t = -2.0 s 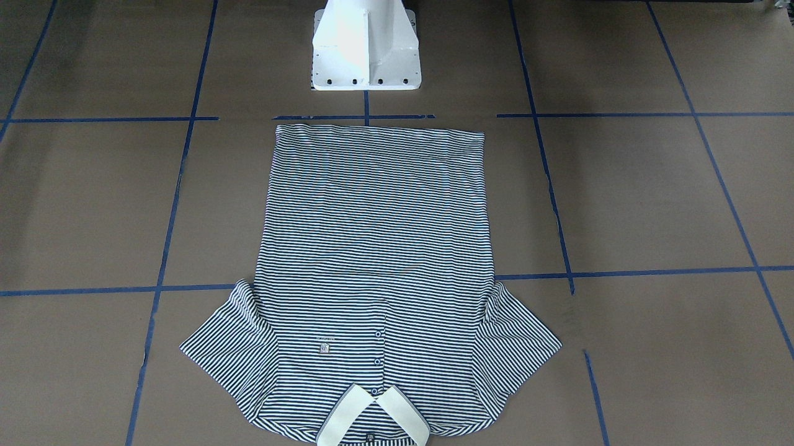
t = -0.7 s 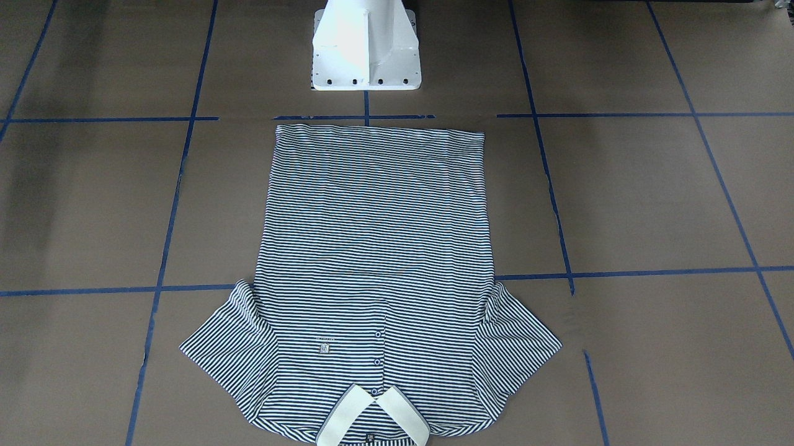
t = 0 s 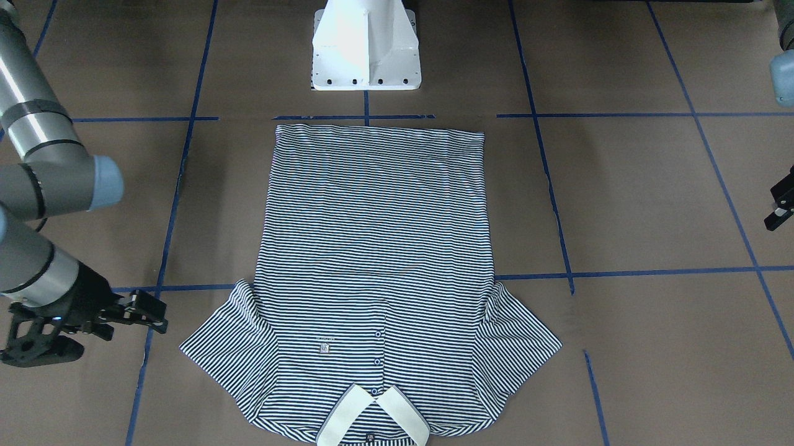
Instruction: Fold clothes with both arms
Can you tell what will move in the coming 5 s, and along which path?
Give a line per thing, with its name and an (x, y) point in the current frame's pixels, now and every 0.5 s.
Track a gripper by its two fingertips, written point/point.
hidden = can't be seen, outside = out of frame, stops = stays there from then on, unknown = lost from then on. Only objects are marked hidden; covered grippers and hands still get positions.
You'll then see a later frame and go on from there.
robot's left gripper: outside/(770, 228) outside/(767, 232) outside/(766, 231) outside/(767, 231) outside/(766, 231) outside/(766, 231) outside/(766, 231) outside/(767, 230) outside/(766, 230) outside/(757, 235) (714, 279)/(660, 268)
robot's right gripper: (158, 332)/(107, 339) (216, 340)/(168, 345) (211, 346)/(165, 352) (207, 351)/(173, 355) (201, 353)/(178, 356) (199, 356)/(198, 356) (230, 346)/(229, 346) (297, 332)/(296, 333) (319, 347)/(318, 347) (339, 344)/(308, 348) (350, 327)/(298, 330)

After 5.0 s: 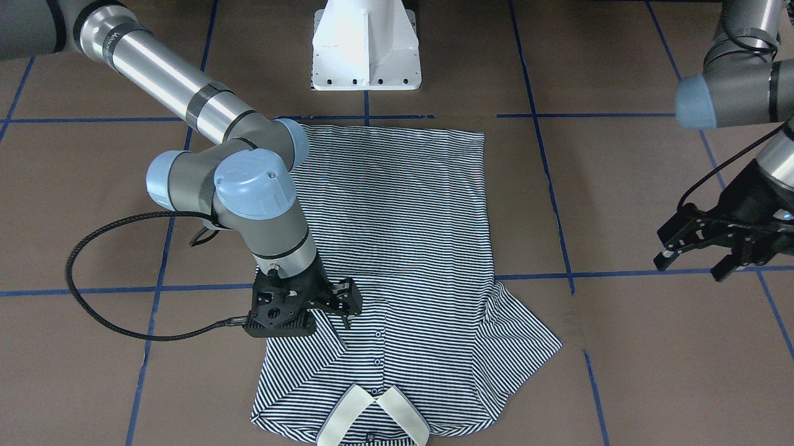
robot's left gripper: (710, 280)/(656, 269) (624, 323)/(575, 324) (588, 336)/(542, 339) (575, 334)/(530, 336) (574, 341)/(531, 343) (572, 345)/(533, 347) (563, 350)/(539, 351) (547, 355)/(545, 355) (519, 359)/(517, 359) (473, 350)/(472, 351) (440, 363)/(438, 363)
robot's right gripper: (348, 326)/(296, 328) (296, 294)/(241, 299) (291, 290)/(236, 296) stops

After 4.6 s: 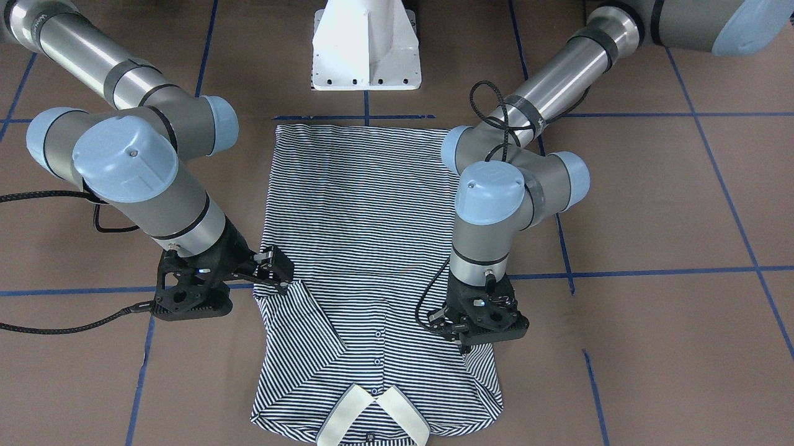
robot's left gripper: (464, 351)/(463, 351) (438, 366)/(436, 366) (433, 371)/(432, 371) (436, 365)/(405, 368) (444, 332)/(394, 330) (516, 273)/(469, 266) (556, 243)/(510, 236) (554, 241)/(508, 237) (549, 240)/(504, 236) (543, 239)/(498, 236) (539, 239)/(494, 236)
robot's right gripper: (286, 292)/(231, 298) (287, 291)/(232, 297) (284, 292)/(231, 298) (282, 293)/(229, 298) (282, 280)/(230, 285) (288, 208)/(244, 208) (312, 132)/(273, 128) (309, 122)/(272, 116) (303, 131)/(266, 125) (299, 140)/(262, 133) (300, 137)/(265, 130)

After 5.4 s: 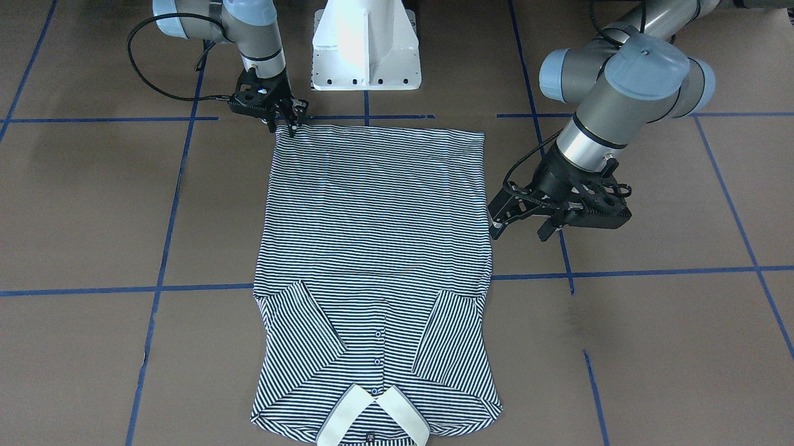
robot's left gripper: (538, 239)/(493, 236) (537, 241)/(492, 238) (525, 214)/(486, 218) (499, 155)/(466, 165) (491, 138)/(460, 150) (492, 136)/(463, 147) (499, 137)/(471, 149) (497, 135)/(469, 146) (495, 132)/(467, 143) (490, 135)/(470, 143) (480, 137)/(473, 141)
robot's right gripper: (295, 137)/(274, 132) (286, 134)/(285, 134) (289, 128)/(288, 128) stops

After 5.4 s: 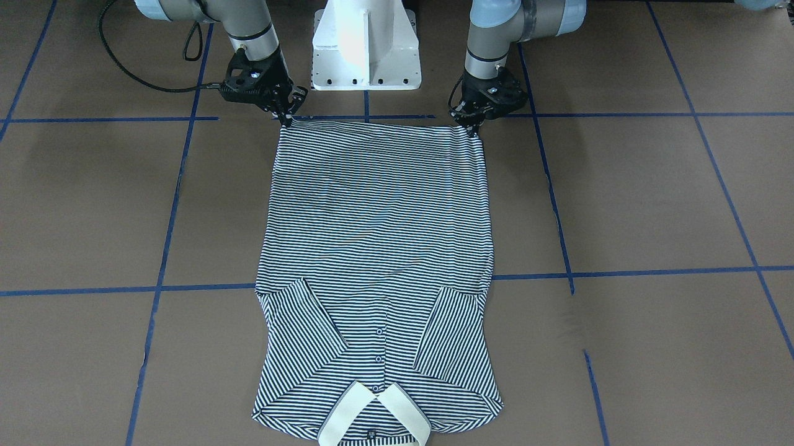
striped polo shirt: (376, 284) (379, 274) (380, 249) (380, 213) (381, 218) (384, 246) (385, 258) (385, 265) (386, 271) stops
robot's left gripper: (472, 135)/(470, 135) (472, 115)/(470, 116) (453, 70)/(452, 71) (459, 38)/(458, 38) (468, 80)/(467, 81) (498, 149)/(497, 149) (503, 215)/(501, 216) (518, 265)/(516, 265) (518, 289)/(516, 289) (518, 298)/(517, 299) (511, 299)/(510, 300)
robot's right gripper: (289, 127)/(288, 127) (291, 111)/(290, 111) (281, 74)/(279, 74) (271, 55)/(270, 55) (275, 98)/(274, 99) (261, 176)/(260, 176) (269, 245)/(268, 245) (278, 301)/(277, 301) (271, 334)/(270, 334) (266, 343)/(265, 343) (276, 336)/(275, 336)

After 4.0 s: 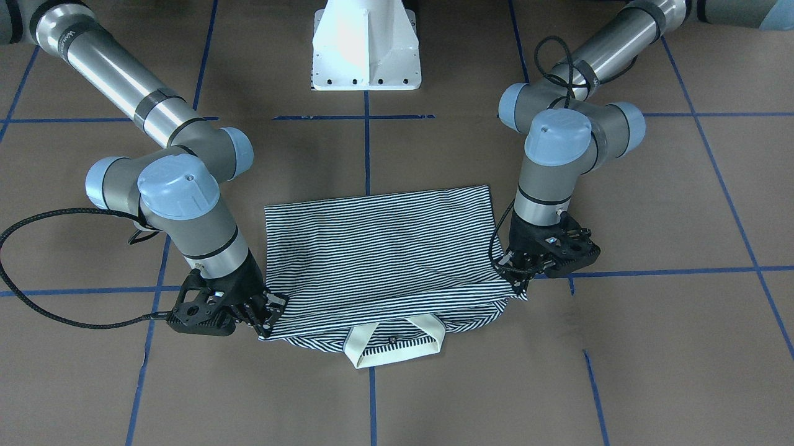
striped polo shirt: (386, 271) (386, 271) (386, 271) (386, 271) (386, 271) (386, 271) (386, 271) (376, 266) (365, 261) (342, 234) (319, 205)
robot's left gripper: (518, 290)/(517, 291) (518, 298)/(516, 299) (511, 299)/(509, 300) (526, 299)/(501, 307) (532, 287)/(489, 299) (520, 277)/(476, 287) (519, 275)/(475, 285) (520, 275)/(476, 285) (519, 275)/(475, 285) (507, 270)/(464, 280) (493, 258)/(450, 267)
robot's right gripper: (270, 335)/(269, 335) (267, 343)/(265, 343) (277, 336)/(275, 336) (291, 329)/(266, 328) (291, 286)/(247, 288) (287, 232)/(246, 237) (293, 219)/(256, 223) (276, 224)/(273, 224) (258, 208)/(257, 208) (231, 131)/(231, 131) (240, 74)/(238, 74)

